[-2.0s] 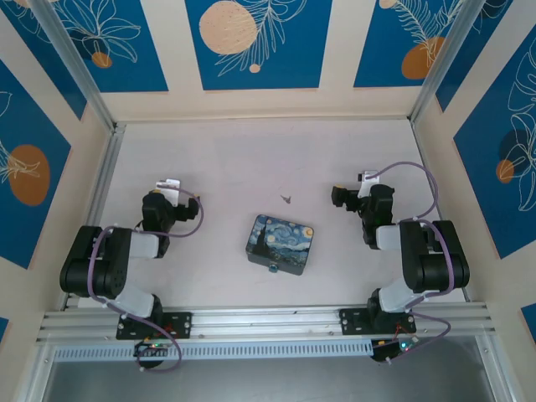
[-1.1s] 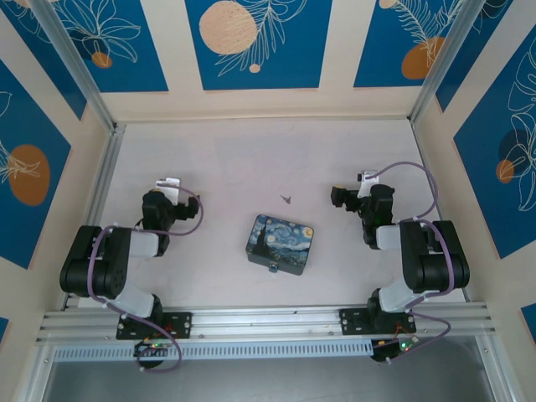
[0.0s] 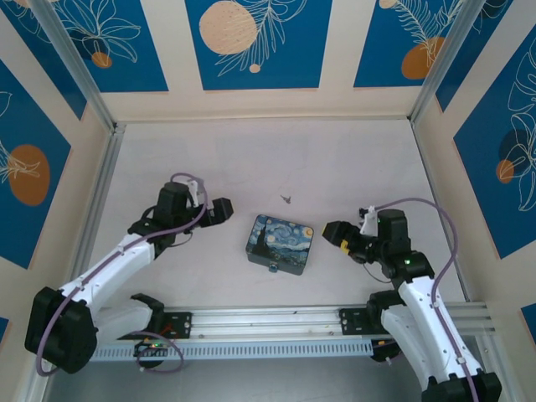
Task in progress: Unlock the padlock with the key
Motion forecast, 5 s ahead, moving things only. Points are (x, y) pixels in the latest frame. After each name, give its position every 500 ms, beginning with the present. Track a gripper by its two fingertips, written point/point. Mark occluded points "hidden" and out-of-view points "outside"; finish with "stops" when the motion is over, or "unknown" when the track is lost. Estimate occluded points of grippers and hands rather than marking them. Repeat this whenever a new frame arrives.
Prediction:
Starry Night tin box: (280, 245) (280, 245) (280, 245) (238, 236) (223, 224) (237, 209) (249, 199) stops
small blue padlock: (273, 268) (273, 268) (273, 268) (235, 260) (225, 247) (239, 232) (250, 222) stops
small silver keys on a ring: (286, 199) (286, 199) (286, 199) hidden hidden (286, 199) (286, 199) (286, 199) (285, 201) (287, 218) (289, 240)
robot's left gripper: (206, 212)/(229, 206) (225, 227)/(249, 222) (231, 227)/(255, 221) (200, 240)/(226, 228) (188, 243)/(214, 230) (210, 222)/(234, 211) (223, 202)/(248, 194) (212, 203)/(237, 194) (209, 203)/(234, 193) (209, 203)/(234, 193) (211, 210)/(235, 200)
robot's right gripper: (322, 231)/(338, 242) (304, 248)/(321, 259) (299, 246)/(309, 252) (255, 238)/(263, 241) (234, 213)/(242, 217) (253, 185)/(267, 195) (289, 183)/(301, 187) (288, 197)/(298, 196) (284, 198)/(291, 197) (292, 208)/(292, 208) (288, 243)/(288, 243)

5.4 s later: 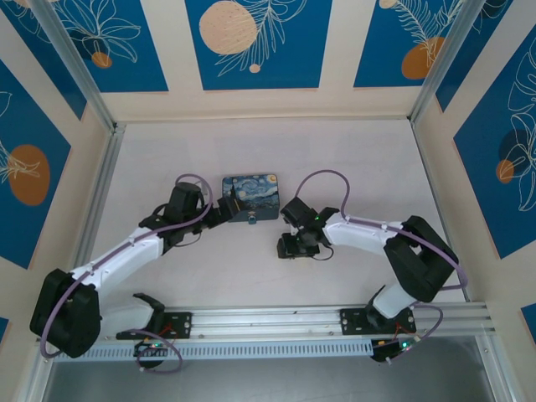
small silver keys on a ring: (291, 257) (292, 256) (292, 255) (290, 256) (284, 264) (281, 268) (281, 266) (281, 263) (283, 260) (285, 257) hidden
robot's right gripper: (283, 253)/(296, 252) (283, 242)/(311, 242) (289, 247)/(304, 250) (288, 254)/(297, 256) (288, 248)/(288, 248) (278, 254)/(291, 256) (281, 268)/(289, 268) (280, 249)/(284, 249) (279, 248)/(293, 248) (276, 252)/(287, 249) (282, 249)/(283, 249)

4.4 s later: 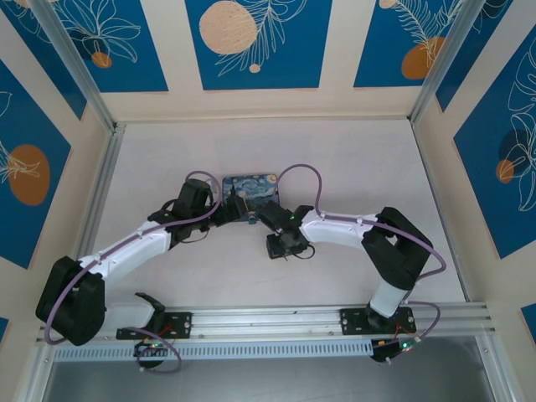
small silver keys on a ring: (285, 257) hidden hidden hidden (284, 222) (283, 222) (283, 222) (281, 222) (280, 207) (278, 183) (276, 179)
robot's left gripper: (220, 218)/(244, 208) (221, 216)/(244, 206) (222, 216)/(245, 206) (245, 214)/(262, 203) (261, 208)/(273, 198) (274, 210)/(284, 202) (281, 211)/(286, 208) (284, 209)/(284, 209) (278, 194)/(278, 194) (276, 174)/(276, 174) (274, 167)/(274, 167)
robot's right gripper: (276, 252)/(288, 248) (281, 251)/(285, 249) (285, 245)/(286, 245) (287, 215)/(287, 215) (284, 216)/(284, 216) (283, 217)/(283, 217) (283, 218)/(283, 218) (283, 216)/(288, 217) (299, 195)/(310, 204) (299, 178)/(305, 189) (297, 169)/(302, 183)

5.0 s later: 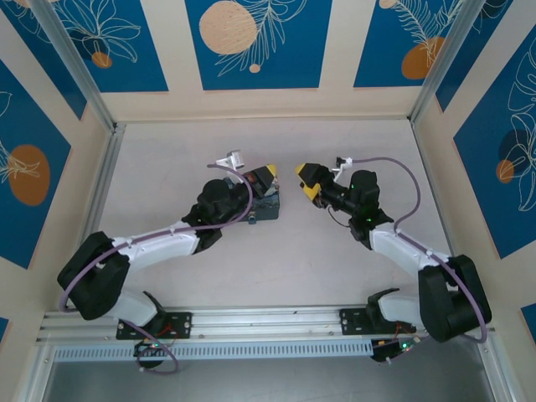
small silver keys on a ring: (276, 179) (271, 178) (270, 178) (270, 178) (269, 178) (268, 178) (268, 179) (267, 179) (273, 182) (279, 185) (286, 188)
robot's left gripper: (274, 167)/(274, 167) (267, 167)/(267, 167) (266, 167)/(266, 167) (266, 168)/(266, 168) (265, 169)/(265, 169) (265, 169)/(265, 169) (265, 170)/(265, 170) (263, 171)/(263, 171) (262, 175)/(262, 175) (239, 185)/(256, 175) (228, 229)/(254, 230)
robot's right gripper: (296, 169)/(302, 183) (279, 172)/(279, 177) (271, 177)/(272, 180) (268, 178)/(269, 181) (269, 176)/(269, 178) (269, 178)/(269, 180) (268, 180)/(269, 182) (269, 180)/(269, 180) (271, 181)/(271, 181) (286, 186)/(286, 186) (289, 184)/(289, 184)

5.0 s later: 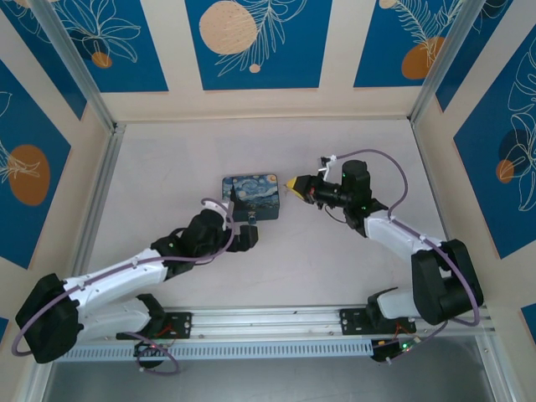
Starry Night tin box: (250, 198) (251, 196) (252, 195) (254, 192) (257, 188) stops
small silver keys on a ring: (286, 188) (280, 189) (275, 189) (271, 190) (271, 193) (271, 191) (272, 189) (273, 188) (272, 188) (272, 188) (275, 184)
robot's left gripper: (228, 228)/(254, 230) (244, 230)/(268, 236) (245, 225)/(268, 232) (256, 215)/(278, 221) (257, 211)/(276, 212) (255, 210)/(275, 211) (261, 208)/(278, 206) (263, 207)/(276, 203) (261, 208)/(270, 203) (262, 208)/(268, 204) (264, 206)/(265, 205)
robot's right gripper: (289, 184)/(289, 184) (284, 186)/(284, 186) (275, 183)/(275, 183) (274, 189)/(274, 189) (275, 190)/(275, 190) (275, 188)/(275, 188) stops

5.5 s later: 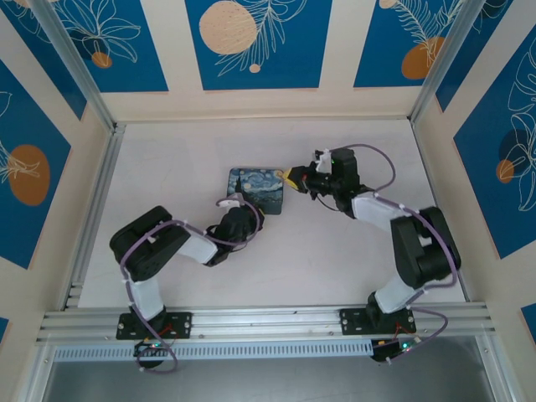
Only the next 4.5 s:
Starry Night tin box: (255, 191) (257, 200) stops
small silver keys on a ring: (280, 178) (289, 230) (287, 237) (281, 232) (275, 226) stops
robot's right gripper: (284, 176)/(284, 176) (294, 225)/(294, 226) (292, 234)/(292, 234) (281, 231)/(281, 231) (278, 224)/(278, 224) (280, 224)/(280, 224) (279, 224)/(279, 224) (278, 224)/(278, 224) stops

